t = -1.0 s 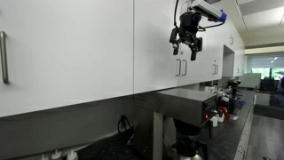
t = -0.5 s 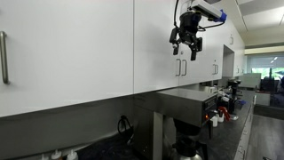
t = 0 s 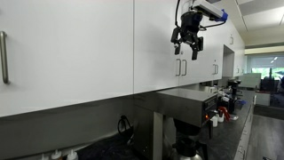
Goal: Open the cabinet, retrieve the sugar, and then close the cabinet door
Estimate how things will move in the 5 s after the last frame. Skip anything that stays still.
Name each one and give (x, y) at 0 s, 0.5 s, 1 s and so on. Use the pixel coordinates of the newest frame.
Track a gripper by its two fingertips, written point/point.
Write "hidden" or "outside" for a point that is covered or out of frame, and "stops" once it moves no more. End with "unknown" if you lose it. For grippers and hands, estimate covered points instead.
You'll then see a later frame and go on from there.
gripper: (193, 60)/(178, 55) (206, 54)/(193, 48) (214, 50)/(205, 44) (214, 50)/(205, 44) (215, 49)/(207, 42) (216, 47)/(209, 40) (218, 47)/(212, 39) (218, 47)/(212, 39) (220, 51)/(216, 44) (217, 64)/(215, 58) (201, 70)/(199, 67)

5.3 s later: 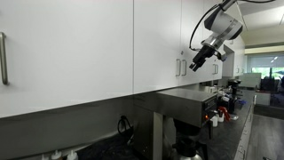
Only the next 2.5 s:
gripper: (194, 71)/(191, 69) (191, 69)/(187, 68) (190, 68)/(187, 68) (188, 69)/(186, 69) stops

